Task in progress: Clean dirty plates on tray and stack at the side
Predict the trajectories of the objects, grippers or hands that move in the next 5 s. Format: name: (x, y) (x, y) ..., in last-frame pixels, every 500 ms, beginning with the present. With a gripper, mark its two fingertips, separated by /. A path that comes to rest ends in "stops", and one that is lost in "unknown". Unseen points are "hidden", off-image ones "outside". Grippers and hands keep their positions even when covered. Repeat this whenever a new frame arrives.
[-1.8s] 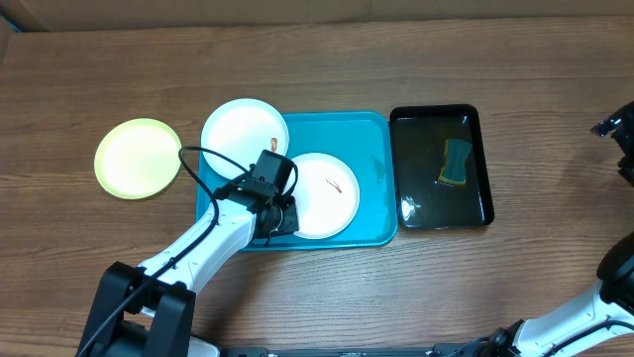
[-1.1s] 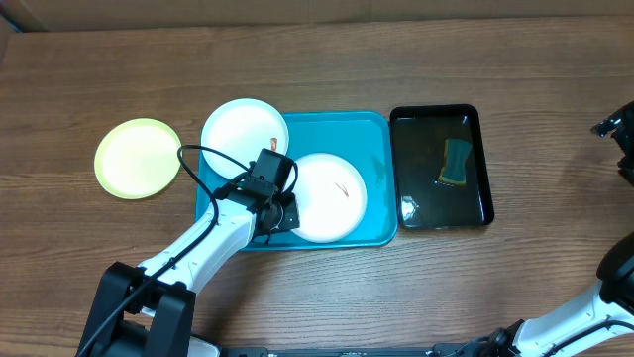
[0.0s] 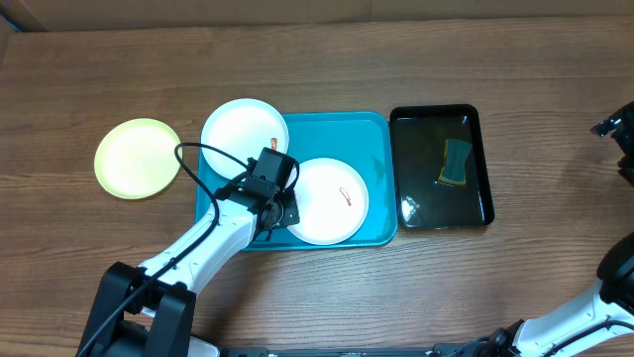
robot's left gripper: (279, 212)/(280, 212) (280, 211)/(280, 211) (280, 212)/(280, 212) (277, 213)/(281, 212) (271, 215)/(289, 212) (271, 216)/(289, 213) (271, 217)/(289, 213) (271, 217)/(289, 214) (269, 219)/(290, 215) (269, 217)/(291, 213) (271, 209)/(293, 205)
robot's right gripper: (594, 130)/(622, 169) (594, 130)/(622, 169) (613, 105)/outside (576, 97)/(582, 133) (437, 137)/(475, 149) (434, 163)/(479, 167) (434, 176)/(461, 180) (441, 180)/(445, 181) (428, 158)/(471, 173) (432, 160)/(466, 173) (443, 166)/(455, 170)

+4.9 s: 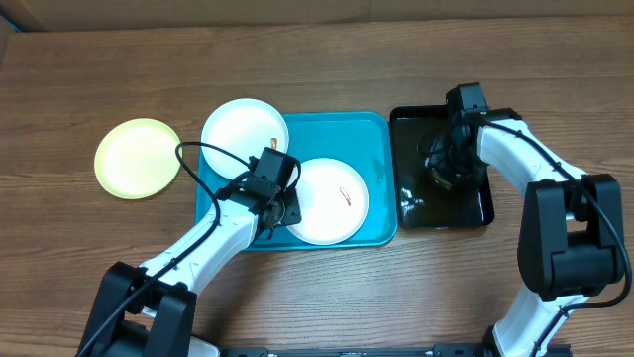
green and yellow sponge: (446, 166) (444, 167) (445, 169) (447, 170) (441, 162) (389, 172) (351, 184) (349, 192) (344, 196) (335, 189) (366, 166)
robot's left gripper: (271, 211)/(292, 207) (272, 207)/(294, 203) (273, 208)/(292, 205) (283, 204)/(283, 204) stops
robot's right gripper: (437, 164)/(461, 173) (442, 171)/(442, 172) (442, 176)/(442, 176) (444, 170)/(445, 170) (447, 167)/(447, 167) (380, 181)/(380, 181) (347, 185)/(347, 185) (359, 186)/(359, 186) (353, 191)/(353, 191) (335, 201)/(335, 201) (354, 151)/(354, 151)

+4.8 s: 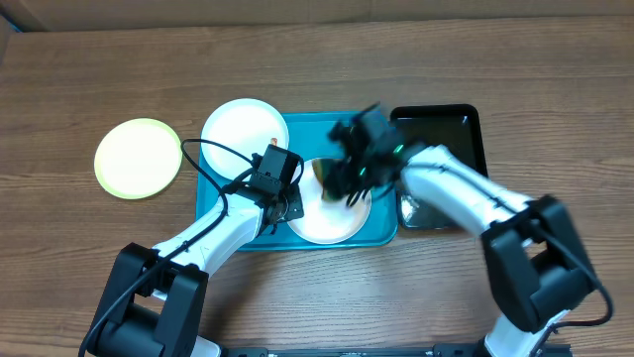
pinkish-white plate: (329, 199) (329, 199) (328, 201) (331, 202) (330, 195) (337, 165) (359, 150) (383, 136) (410, 119) (430, 115) (426, 115)
green and yellow sponge: (329, 178) (422, 146) (450, 158) (450, 165) (450, 170) (450, 170) (450, 170) (450, 170) (450, 170) hidden hidden
robot's left gripper: (284, 206)/(284, 206) (283, 206)/(284, 206) (279, 209)/(287, 208) (285, 208)/(285, 208) (284, 199)/(284, 199) (289, 162)/(289, 162) (317, 148)/(317, 148) (340, 123)/(340, 123) (372, 112)/(372, 112) (399, 111)/(399, 111) (397, 110)/(397, 110)
robot's right gripper: (328, 184)/(328, 184) (425, 143)/(426, 143) (447, 167)/(450, 167) (445, 125)/(487, 136) (468, 114)/(513, 127) stops

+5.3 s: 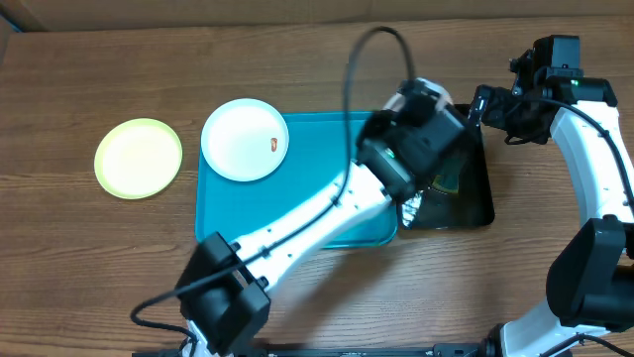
pinkish-white plate: (417, 115) (318, 119) (198, 128) (146, 146) (138, 158) stops
white plate: (245, 140) (245, 140) (245, 140) (245, 140) (245, 140) (245, 140) (245, 140) (255, 148) (276, 166) (292, 178) (292, 178)
robot's left gripper: (375, 113)/(375, 113) (284, 122)/(284, 122) (145, 152)/(146, 152) (107, 186)/(107, 186) (109, 195)/(130, 161) (180, 153)/(200, 142) (190, 149)/(213, 141) (211, 154)/(211, 154) (238, 182)/(239, 182) (255, 184)/(273, 179) (230, 159)/(251, 157)

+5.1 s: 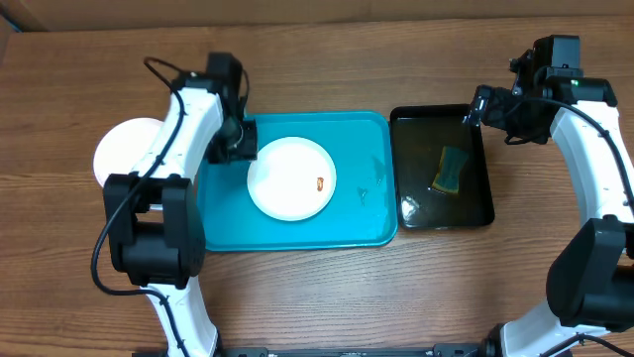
white plate: (292, 178) (294, 179) (295, 179) (295, 179) (295, 179) (295, 179) (295, 179) (303, 176) (304, 169) (308, 171) (315, 175)
green and yellow sponge: (450, 170) (450, 170) (450, 170) (447, 173) (439, 180) (435, 183) (436, 183) (436, 184) (435, 182) (441, 175) (449, 168)
robot's left gripper: (232, 163)/(252, 162) (252, 181)/(261, 180) (253, 187)/(269, 184) (253, 188)/(274, 184) (253, 188)/(275, 184) (253, 188)/(276, 184) (251, 187)/(277, 182) (266, 184)/(266, 184) (263, 178)/(264, 178) (263, 187)/(268, 186) (276, 184)/(276, 184)
robot's right gripper: (468, 114)/(513, 127) (457, 120)/(500, 135) (432, 149)/(469, 155) (435, 173)/(468, 180) (433, 190)/(436, 191) (427, 170)/(456, 175) (429, 176)/(453, 181) (439, 182)/(439, 182) (437, 180)/(437, 180) (446, 165)/(446, 165) (451, 164)/(451, 164)

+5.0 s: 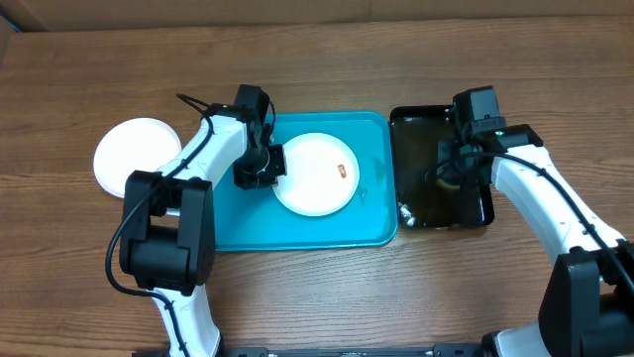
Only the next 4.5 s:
white plate: (315, 175) (318, 176) (321, 177) (322, 178) (322, 178) (322, 178) (322, 178) (322, 178) (322, 178) (323, 164)
green and yellow sponge: (449, 168) (401, 170) (353, 173) (344, 174) (338, 178) (335, 181) (413, 164) (445, 167) (445, 173) (446, 173)
robot's right gripper: (451, 164)/(451, 164) (418, 160)/(418, 160) (347, 158)/(347, 158) (355, 156)/(355, 156) (347, 169)/(347, 169) (331, 182)/(331, 182) (429, 131)/(429, 131) (433, 170)/(453, 173) (452, 128)/(497, 140) (517, 125)/(560, 148)

